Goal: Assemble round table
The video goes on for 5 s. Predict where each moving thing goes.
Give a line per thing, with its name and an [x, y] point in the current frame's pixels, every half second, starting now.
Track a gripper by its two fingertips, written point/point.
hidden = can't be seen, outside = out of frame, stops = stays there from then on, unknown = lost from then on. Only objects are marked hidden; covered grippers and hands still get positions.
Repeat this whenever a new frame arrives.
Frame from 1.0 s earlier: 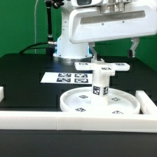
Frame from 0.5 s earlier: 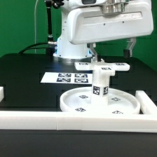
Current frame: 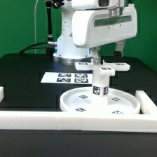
gripper: [100, 64]/[116, 59] [98, 66]/[113, 60] [96, 67]/[111, 61] [96, 67]/[112, 61] [94, 68]/[110, 62] [94, 69]/[109, 63] [96, 68]/[106, 64] [92, 68]/[106, 65] [91, 67]/[109, 66] [92, 66]/[111, 66] [96, 66]/[110, 67]

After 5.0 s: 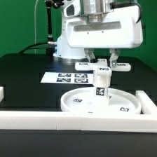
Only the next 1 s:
gripper: [96, 66]/[110, 67] [99, 66]/[108, 68] [101, 50]/[117, 50]

